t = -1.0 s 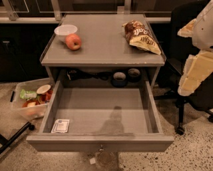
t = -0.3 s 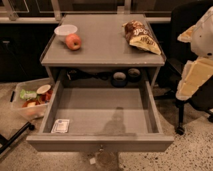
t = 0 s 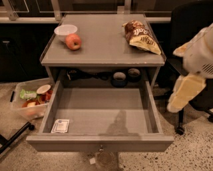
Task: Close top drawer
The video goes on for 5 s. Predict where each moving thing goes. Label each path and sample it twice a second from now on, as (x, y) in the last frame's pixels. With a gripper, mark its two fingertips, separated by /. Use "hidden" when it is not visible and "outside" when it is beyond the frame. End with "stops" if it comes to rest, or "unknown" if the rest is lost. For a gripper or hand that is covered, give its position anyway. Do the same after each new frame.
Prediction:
gray wooden drawer: (101, 112) (101, 112) (101, 112) (101, 112) (101, 112) (101, 112) (101, 112) (101, 112) (101, 111) (102, 103) (102, 98)
small white packet: (61, 126) (61, 126) (61, 126) (61, 126) (61, 126) (61, 126) (61, 126) (61, 126) (61, 125) (64, 113) (66, 106)
dark blue tape roll: (119, 79) (119, 79) (119, 79) (119, 79) (119, 79) (119, 79) (119, 79) (119, 79) (119, 79) (119, 72) hidden
black tape roll: (134, 75) (134, 75) (134, 75) (134, 75) (134, 75) (134, 75) (134, 75) (134, 75) (134, 74) (133, 68) hidden
black power cord: (87, 75) (87, 75) (87, 75) (87, 75) (87, 75) (87, 75) (87, 75) (87, 75) (87, 74) (88, 68) hidden
robot gripper: (171, 110)/(174, 53) (157, 126)/(167, 71) (145, 135)/(159, 82) (144, 138)/(158, 88) (143, 142)/(156, 94) (136, 143)/(150, 98) (134, 144)/(143, 99) (134, 146)/(137, 101) (134, 145)/(134, 104) (130, 127)/(131, 106) (128, 115)/(129, 105)

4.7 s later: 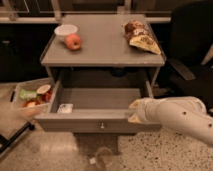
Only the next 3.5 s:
gray wooden drawer: (102, 100) (102, 97) (102, 94) (102, 94) (102, 94) (102, 94) (103, 91) (103, 90)
small white packet: (65, 110) (66, 105) (67, 100) (67, 100) (67, 100) (67, 99) (68, 96) (69, 94)
robot gripper: (128, 120)/(129, 107) (128, 113)/(128, 105) (127, 106)/(127, 102) (127, 109)/(127, 105) (126, 112)/(126, 108) (124, 113)/(125, 109) (125, 110)/(125, 106) (125, 112)/(127, 103)

